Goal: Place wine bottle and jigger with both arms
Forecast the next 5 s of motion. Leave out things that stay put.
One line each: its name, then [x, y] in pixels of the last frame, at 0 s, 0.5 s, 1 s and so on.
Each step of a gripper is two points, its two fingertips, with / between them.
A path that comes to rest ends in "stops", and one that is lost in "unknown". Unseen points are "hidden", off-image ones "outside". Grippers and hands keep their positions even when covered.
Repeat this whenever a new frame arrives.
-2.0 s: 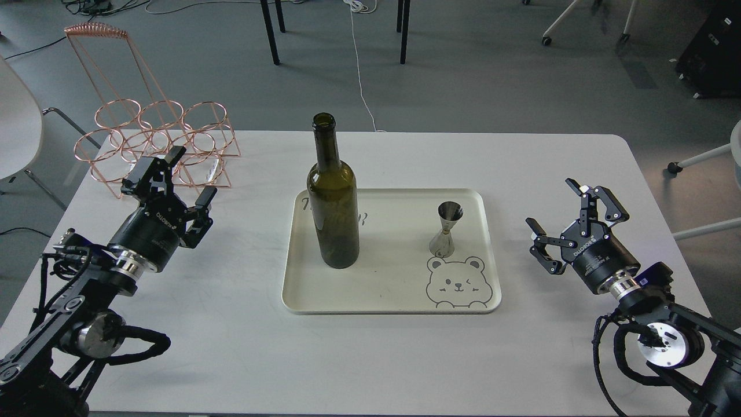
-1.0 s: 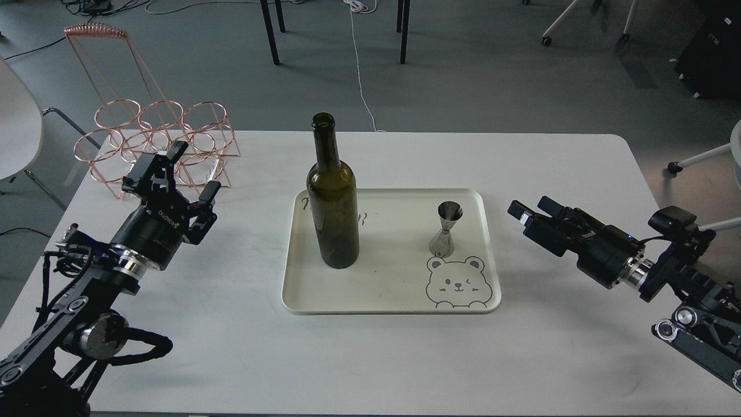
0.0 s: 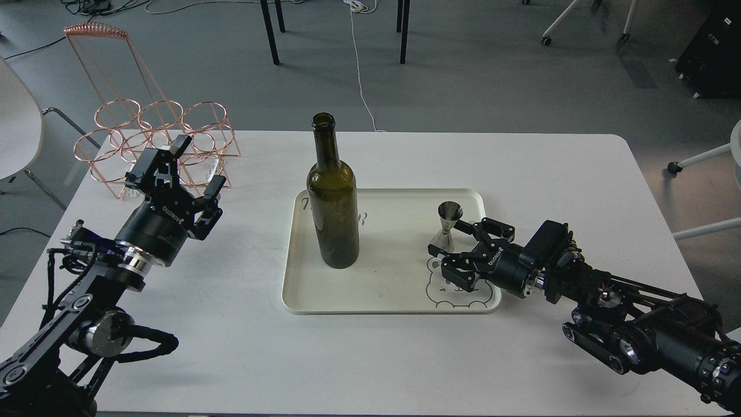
steel jigger: [446, 229] [447, 226] [483, 209] [535, 184] [577, 210] [584, 225] stops
robot's left gripper: [185, 136]/[220, 173] [188, 134]/[224, 171] [190, 132]/[226, 169] [188, 130]/[224, 167] [191, 130]/[226, 167] [191, 131]/[227, 168] [192, 132]/[228, 169] [192, 132]/[228, 169] [173, 122]/[212, 158] [192, 113]/[203, 141] [288, 171]/[256, 138]
robot's right gripper: [431, 244]/[445, 230] [432, 237]/[445, 225] [427, 226]/[431, 222] [498, 169]/[503, 166] [566, 200]/[571, 199] [558, 216]/[582, 212] [576, 240]/[613, 229] [564, 243]/[591, 244] [549, 103]/[532, 145] [516, 142]/[486, 183] [521, 154]/[493, 194]

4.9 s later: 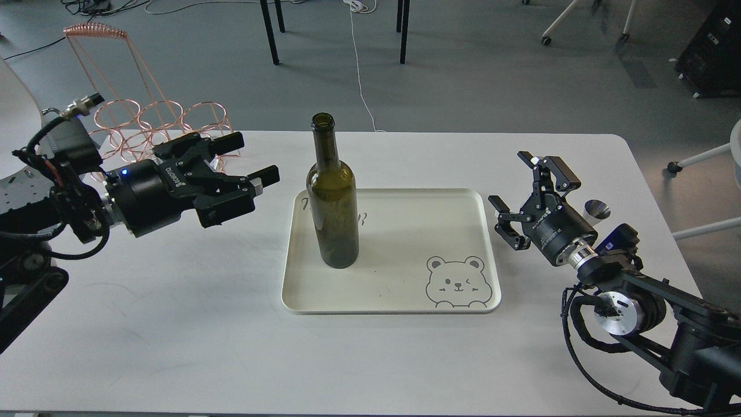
dark green wine bottle: [332, 200] [332, 200] [332, 200] [332, 200] [337, 206] [315, 126] [183, 72] [164, 68] [164, 75] [163, 82] [169, 99]
robot's left gripper: [281, 170]/[249, 139] [317, 172]/[287, 137] [340, 159]/[310, 126] [363, 155]/[336, 125] [363, 140]/[357, 134] [342, 47]/[336, 40] outside outside outside outside [162, 2]/[156, 0]
robot's right gripper: [521, 154]/[493, 194] [521, 156]/[492, 196] [523, 158]/[494, 198] [522, 158]/[494, 198] [522, 159]/[494, 199] [521, 160]/[494, 200] [517, 167]/[492, 207] [519, 168]/[494, 208] stops

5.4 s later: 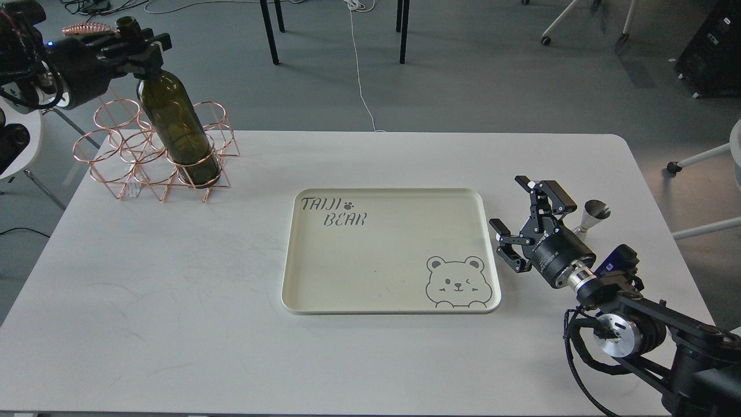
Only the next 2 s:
dark green wine bottle: [174, 115] [179, 127] stops
robot's left gripper: [166, 35]/[156, 33] [174, 52]/[146, 47] outside outside/[238, 11] [199, 109]/[235, 148]
robot's right gripper: [519, 178]/[493, 217] [519, 179]/[493, 218] [520, 179]/[494, 218] [537, 155]/[508, 194] [532, 157]/[503, 194]

